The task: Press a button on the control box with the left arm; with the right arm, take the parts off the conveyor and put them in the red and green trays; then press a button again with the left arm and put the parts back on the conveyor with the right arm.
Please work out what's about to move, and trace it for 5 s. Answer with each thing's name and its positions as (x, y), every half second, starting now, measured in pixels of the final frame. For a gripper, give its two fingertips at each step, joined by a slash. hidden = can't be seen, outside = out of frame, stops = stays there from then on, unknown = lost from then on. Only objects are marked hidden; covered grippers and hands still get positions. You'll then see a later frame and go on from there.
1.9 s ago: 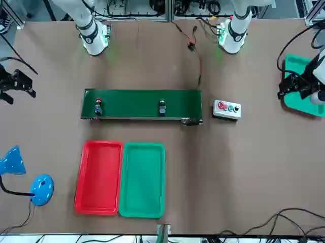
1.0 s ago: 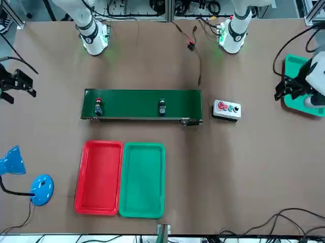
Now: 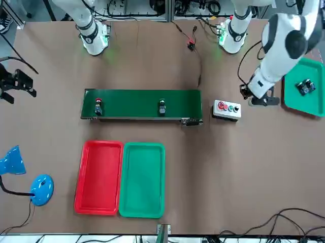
left gripper: (13, 103)/(36, 96) (13, 103)/(36, 96) (13, 103)/(36, 96) (13, 103)/(36, 96) (13, 103)/(36, 96) (13, 103)/(36, 96) (13, 103)/(36, 96) (13, 103)/(36, 96) (13, 103)/(36, 96) (13, 103)/(36, 96) (34, 105)/(54, 101)
right gripper: (244, 98)/(246, 99) (233, 99)/(235, 100) (229, 103)/(231, 104) (229, 106)/(231, 107) (228, 107)/(230, 108) (225, 107)/(227, 108) (224, 108)/(226, 109) (224, 108)/(226, 109) (225, 108)/(227, 109) (238, 115)/(240, 117) (255, 112)/(257, 114)

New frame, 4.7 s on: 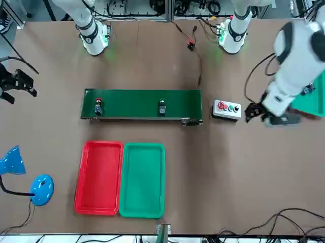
red-capped push-button part: (98, 107) (98, 107) (98, 107) (98, 107) (98, 107) (98, 107) (98, 107) (99, 107) (99, 112) (100, 136) (96, 163)
left gripper: (13, 103)/(36, 96) (47, 107)/(65, 104) (81, 112)/(94, 111) (89, 111)/(101, 111) (92, 106)/(103, 106) (94, 106)/(105, 106) (95, 106)/(105, 105) (96, 105)/(103, 105) (96, 110)/(103, 110) (97, 134)/(104, 134) (93, 160)/(99, 160)
right gripper: (246, 120)/(248, 122) (262, 107)/(264, 108) (278, 93)/(280, 95) (276, 90)/(278, 91) (274, 94)/(276, 96) (275, 97)/(277, 99) stops

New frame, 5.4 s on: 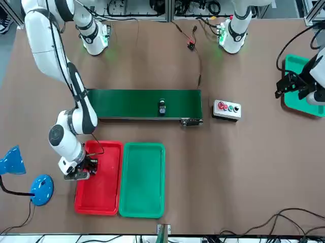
green-capped push-button part: (162, 107) (162, 107) (162, 107) (162, 107) (162, 107) (162, 107) (162, 107) (162, 107) (162, 107) (160, 111) (147, 130)
left gripper: (90, 165)/(97, 165) (94, 164)/(102, 164) (105, 156)/(115, 156) (127, 125)/(138, 126) (148, 104)/(158, 105) (158, 100)/(169, 102) (160, 104)/(171, 105) (160, 105)/(171, 105) (160, 105)/(167, 105) (158, 109)/(165, 109) (145, 127)/(152, 128)

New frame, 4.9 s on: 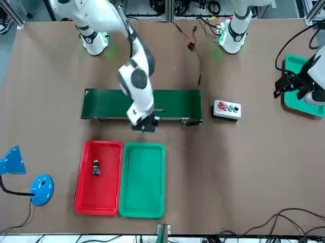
green-capped push-button part: (151, 125) (130, 151) (135, 161) (136, 165) stops
left gripper: (149, 121)/(156, 123) (128, 148)/(135, 150) (132, 158)/(139, 159) (133, 162)/(141, 163) (133, 162)/(140, 164) (133, 163)/(141, 164) (122, 163)/(134, 165) (97, 160)/(110, 164) (60, 139)/(77, 143) (15, 106)/(38, 110) (14, 98)/(36, 102)
right gripper: (274, 97)/(276, 98) (274, 97)/(276, 98) (274, 97)/(276, 98) (274, 97)/(276, 98) (274, 97)/(276, 98) (274, 97)/(276, 98) (275, 97)/(277, 98) (277, 97)/(279, 98) (277, 98)/(279, 99) (276, 100)/(278, 101) (253, 97)/(255, 98)

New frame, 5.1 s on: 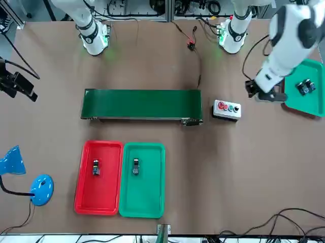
left gripper: (13, 97)/(35, 100) (13, 97)/(35, 101) (14, 97)/(36, 100) (14, 97)/(36, 100) (15, 97)/(37, 100) (15, 97)/(37, 100) (14, 97)/(36, 100) (15, 97)/(37, 99) (20, 97)/(42, 99) (36, 109)/(58, 110) (60, 135)/(79, 135)
right gripper: (249, 96)/(251, 97) (236, 99)/(238, 100) (230, 104)/(232, 105) (229, 106)/(231, 107) (229, 107)/(231, 108) (230, 108)/(232, 109) (243, 112)/(245, 113) (264, 98)/(266, 99) (276, 90)/(278, 91) stops

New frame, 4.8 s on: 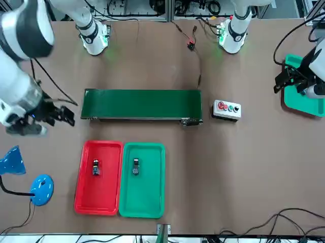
red-capped push-button part: (96, 167) (96, 167) (96, 167) (96, 167) (96, 167) (96, 167) (96, 167) (97, 167) (95, 164) (94, 145) (93, 122)
left gripper: (53, 125)/(73, 125) (70, 152)/(88, 150) (78, 159)/(94, 159) (86, 167)/(100, 167) (91, 170)/(103, 172) (92, 169)/(103, 169) (92, 167)/(104, 167) (94, 165)/(102, 165) (92, 162)/(99, 162) (91, 143)/(98, 143) (90, 120)/(97, 120)

